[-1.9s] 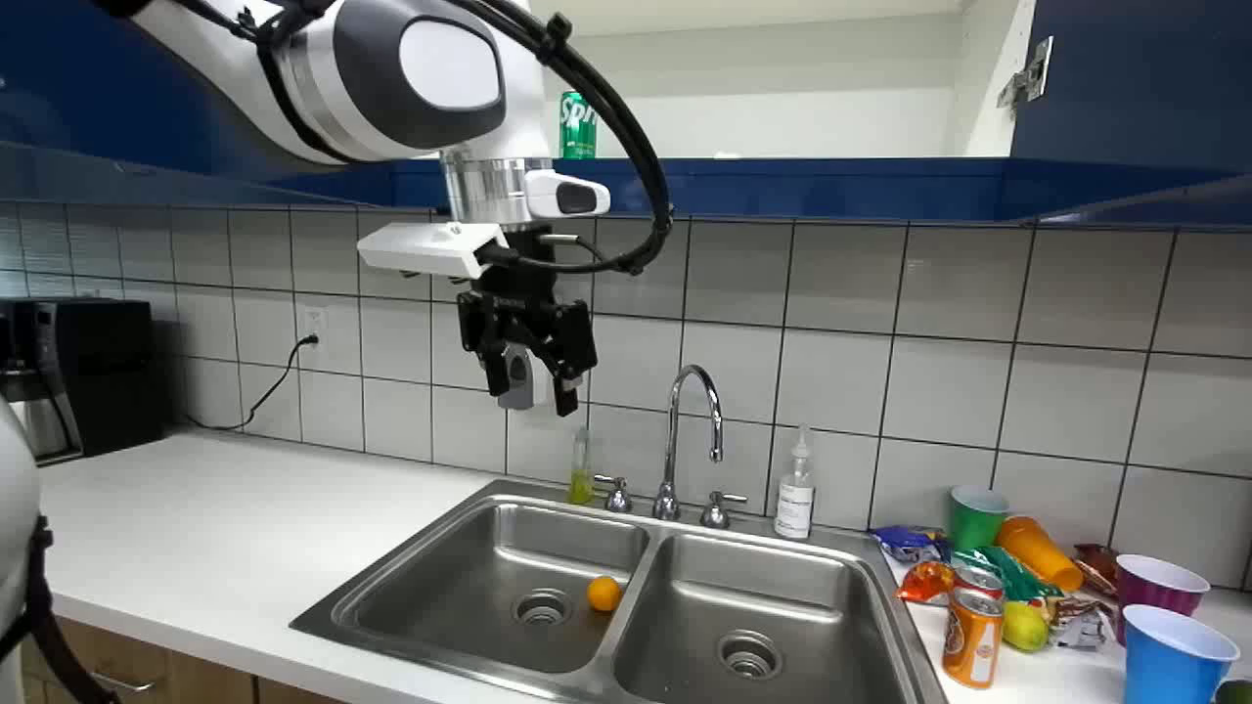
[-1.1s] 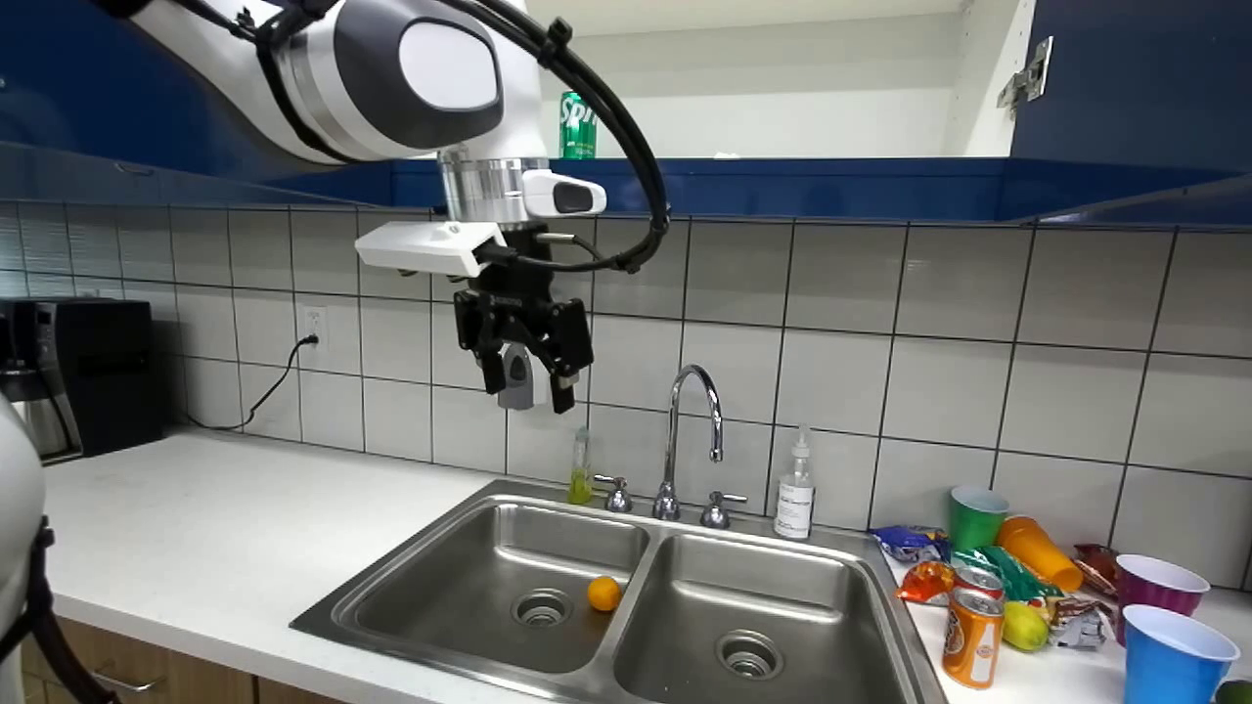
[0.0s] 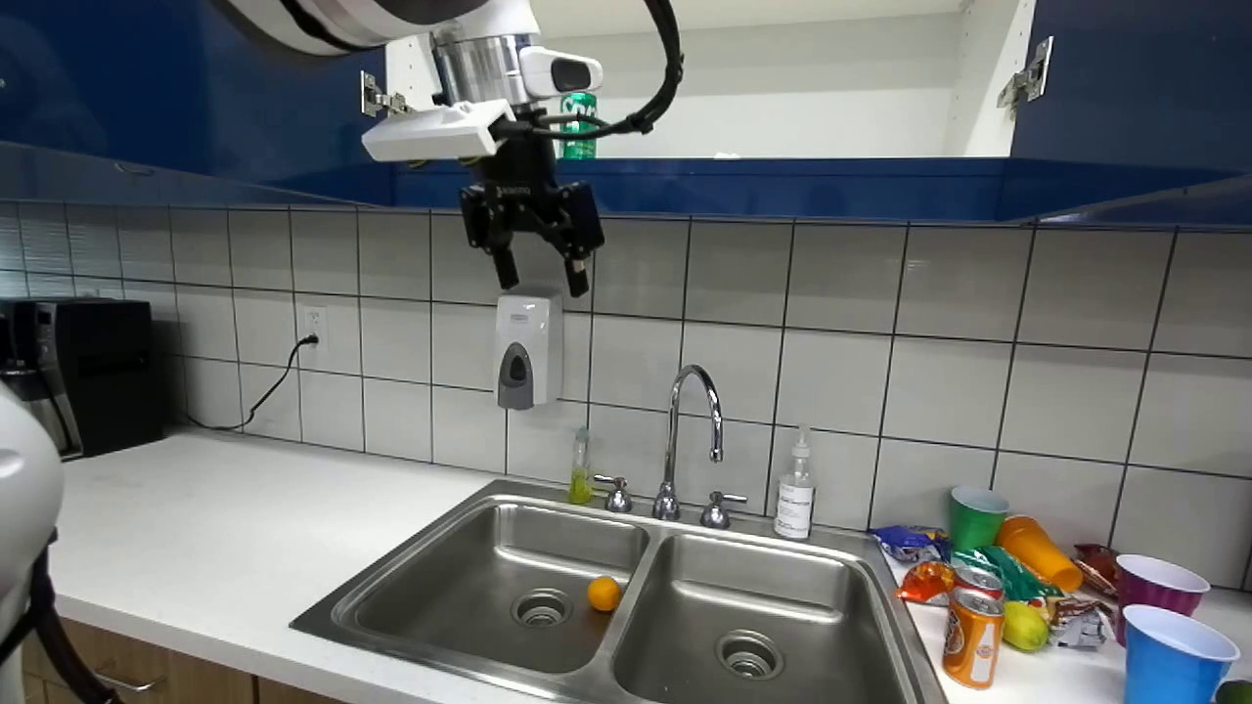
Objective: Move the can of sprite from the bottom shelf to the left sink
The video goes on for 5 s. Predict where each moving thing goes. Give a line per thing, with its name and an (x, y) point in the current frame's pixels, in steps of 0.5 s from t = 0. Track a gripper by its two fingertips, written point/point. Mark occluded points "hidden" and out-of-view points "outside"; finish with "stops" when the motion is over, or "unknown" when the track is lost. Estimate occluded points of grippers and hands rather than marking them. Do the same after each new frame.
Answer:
gripper: (581, 292)/(514, 288) (589, 214)/(520, 216) (581, 142)/(512, 148) (578, 98)/(511, 105) (589, 92)/(527, 99) (597, 96)/(539, 103) (601, 98)/(545, 104) (608, 122)/(555, 127) (608, 137)/(556, 142) (599, 128)/(547, 133) (600, 130)/(549, 135)

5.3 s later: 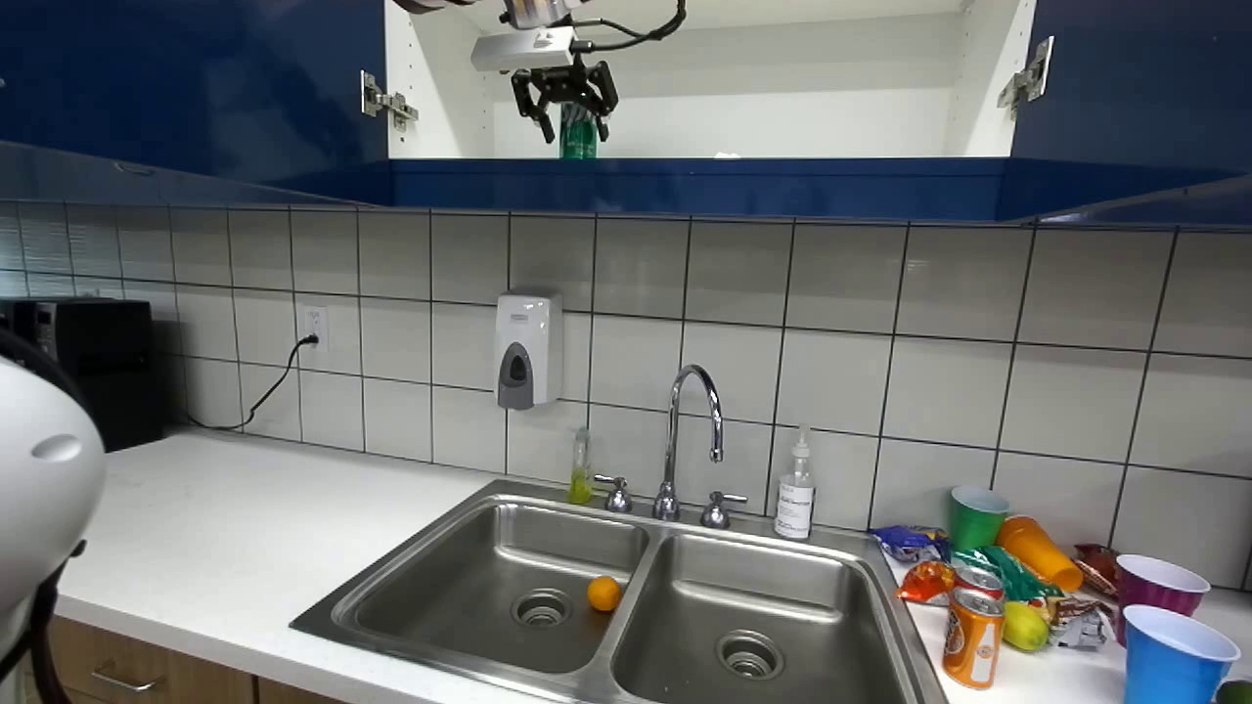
green Sprite can: (579, 127) (579, 127) (580, 121) (580, 114) (581, 108) (573, 95) (565, 82) (546, 96) (518, 141) (503, 207) (497, 264)
gripper: (604, 137)/(553, 142) (602, 141)/(561, 145) (600, 144)/(566, 147) (603, 134)/(569, 137) (603, 117)/(570, 121) (601, 103)/(567, 107) (592, 87)/(555, 91) (574, 103)/(535, 107) (548, 147)/(507, 149) (534, 219)/(491, 218) (522, 279)/(479, 276)

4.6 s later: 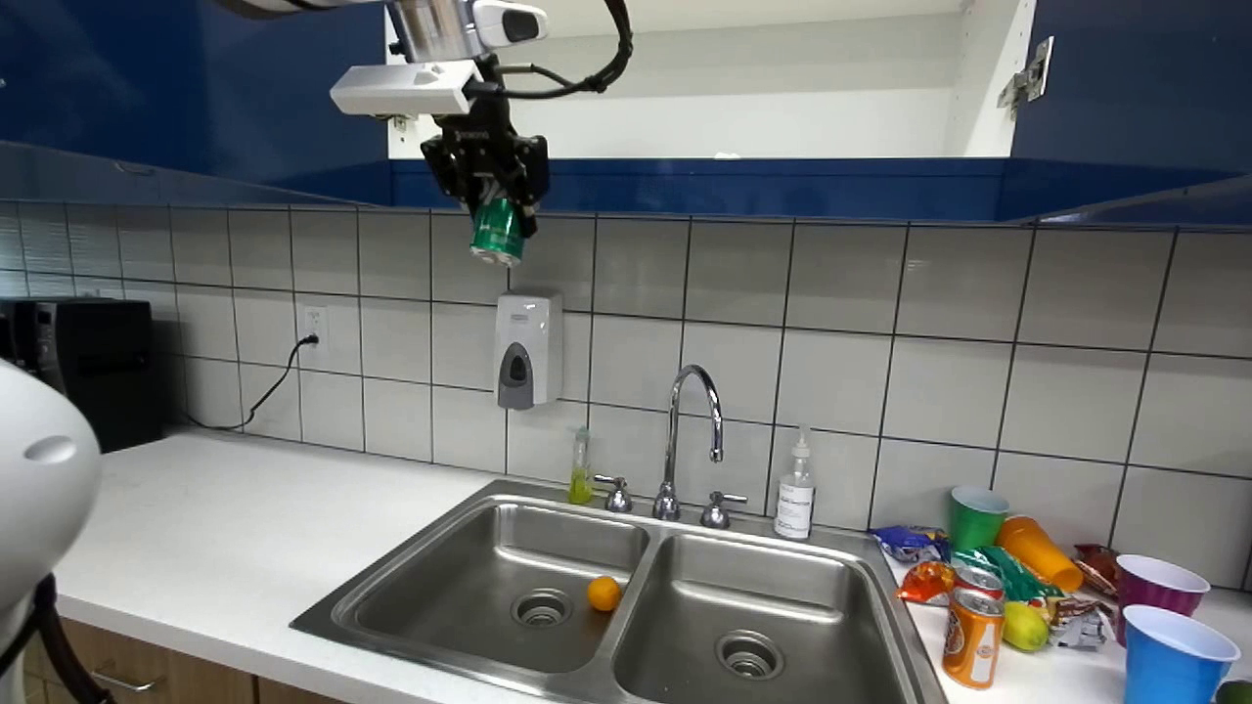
green Sprite can: (501, 221) (496, 275) (508, 337) (514, 395) (504, 449) (490, 486) (481, 515) (498, 541) (523, 553) (535, 562) (539, 579)
gripper: (530, 233)/(488, 232) (522, 290)/(479, 287) (537, 352)/(494, 348) (541, 409)/(500, 404) (530, 460)/(490, 455) (513, 500)/(475, 494) (503, 518)/(465, 514) (511, 556)/(472, 552) (548, 554)/(511, 549) (554, 568)/(519, 563) (558, 583)/(524, 577)

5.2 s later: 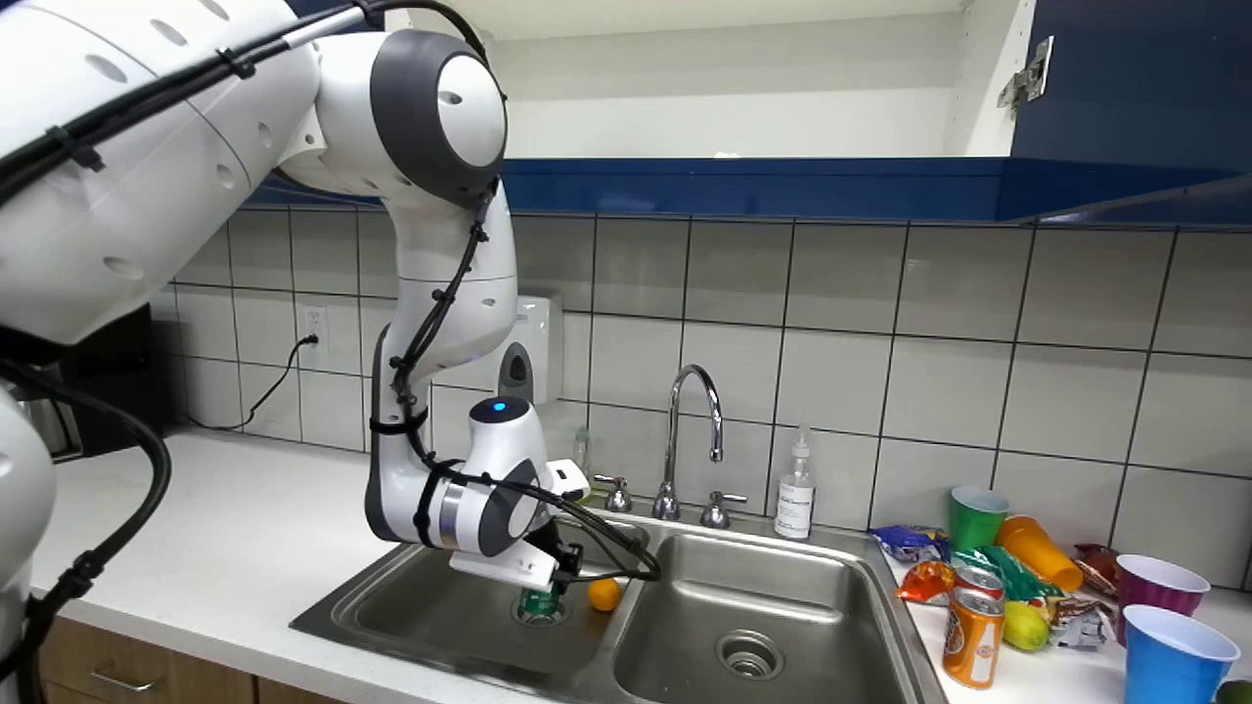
green Sprite can: (542, 585) (544, 598) (544, 604) (544, 604) (541, 605) (538, 606) (533, 605) (529, 605) stops
gripper: (561, 587)/(526, 582) (563, 603)/(529, 597) (564, 610)/(530, 605) (564, 609)/(531, 604) (564, 609)/(531, 604) (558, 614)/(525, 609) (553, 596)/(521, 591) (545, 606)/(513, 601) (544, 609)/(512, 604) stops

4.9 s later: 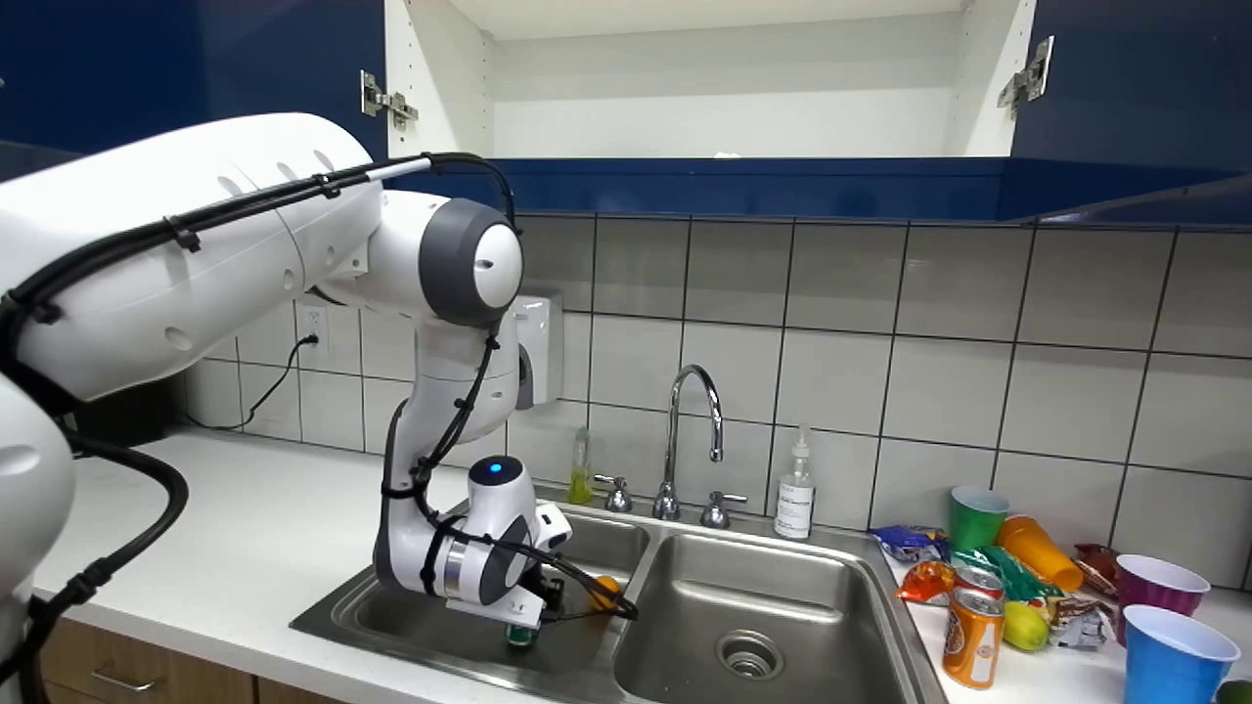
gripper: (543, 616)/(508, 611) (546, 618)/(497, 612) (539, 615)/(490, 609) (532, 615)/(481, 609) (526, 610)/(475, 604) (524, 593)/(472, 588) (514, 578)/(461, 573) (494, 564)/(440, 557) (476, 548)/(422, 539) (468, 535)/(416, 521) (468, 527)/(417, 511)

